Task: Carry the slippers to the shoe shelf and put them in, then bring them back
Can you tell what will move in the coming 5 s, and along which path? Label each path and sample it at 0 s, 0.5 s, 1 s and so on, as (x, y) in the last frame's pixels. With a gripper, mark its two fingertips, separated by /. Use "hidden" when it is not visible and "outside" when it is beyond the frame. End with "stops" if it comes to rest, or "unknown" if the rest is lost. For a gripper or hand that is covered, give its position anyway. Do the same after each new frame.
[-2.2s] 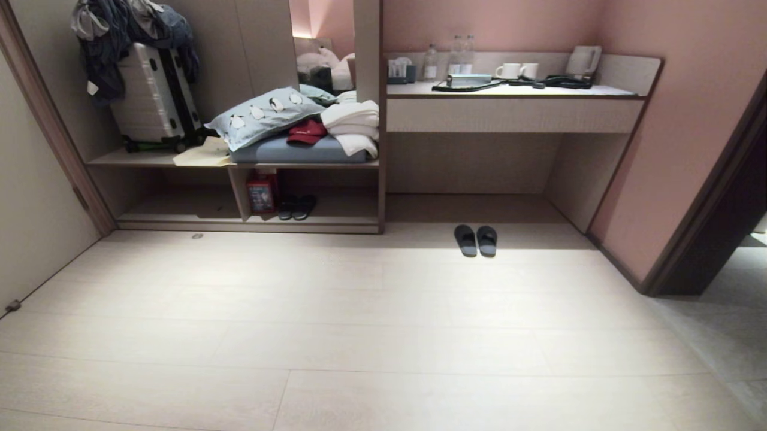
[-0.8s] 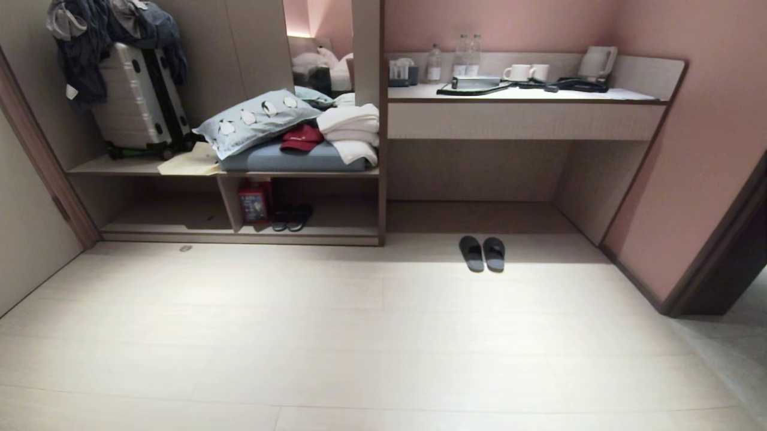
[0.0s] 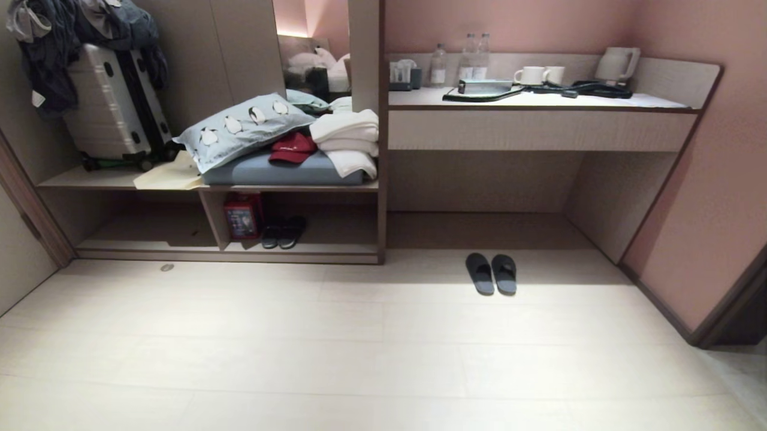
dark grey slipper: (479, 273) (486, 289) (494, 304) (503, 325) (513, 347) (518, 362) (508, 366) (481, 368) (455, 368) (440, 363) (439, 351)
dark grey slipper: (505, 274) (512, 289) (522, 305) (534, 327) (545, 349) (552, 363) (542, 367) (516, 369) (490, 370) (475, 364) (474, 352)

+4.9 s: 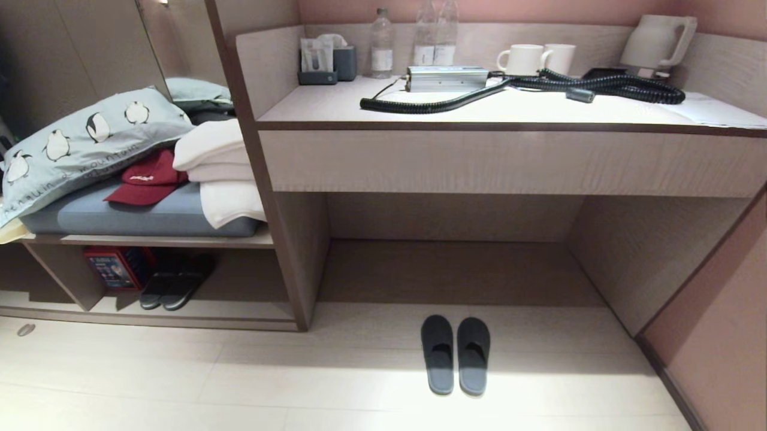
dark grey slipper: (439, 353) (440, 335) (441, 317) (444, 299) (446, 281) (450, 263) (455, 245) (462, 227) (469, 208) (480, 188) (495, 165)
dark grey slipper: (473, 354) (476, 336) (477, 318) (481, 301) (485, 284) (491, 266) (499, 248) (508, 230) (520, 212) (536, 192) (559, 169)

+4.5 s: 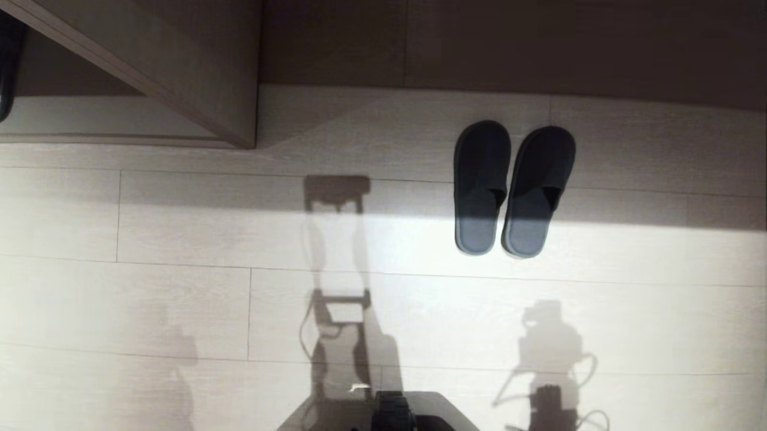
dark grey slipper: (481, 187) (496, 164) (507, 147) (509, 144) (509, 144) (509, 144) (509, 144) (517, 131) (521, 135) (586, 166) (696, 206)
dark grey slipper: (537, 190) (560, 168) (577, 152) (581, 148) (581, 148) (581, 148) (581, 148) (583, 143) (589, 139) hidden hidden
robot's right gripper: outside outside outside (693, 291)/(698, 290) (549, 219)/(587, 206) (538, 197)/(593, 187) (523, 163)/(584, 156) (524, 132)/(564, 129) (547, 122)/(549, 121) (579, 133)/(581, 132) (701, 150)/(704, 150)

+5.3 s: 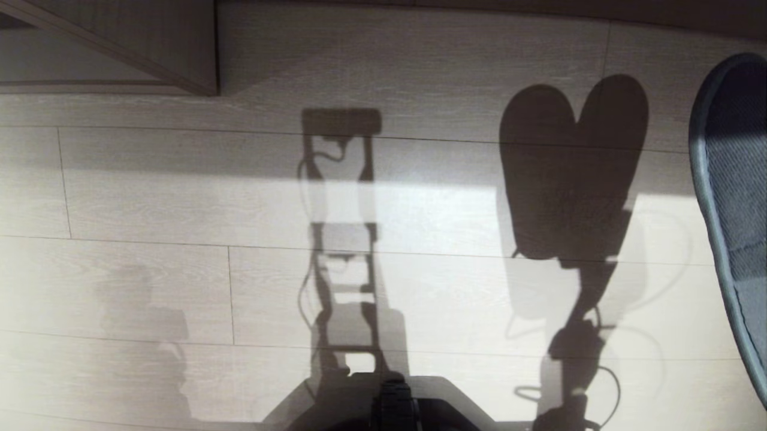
dark grey slipper: (755, 227) (758, 312) (762, 396) (736, 413) stops

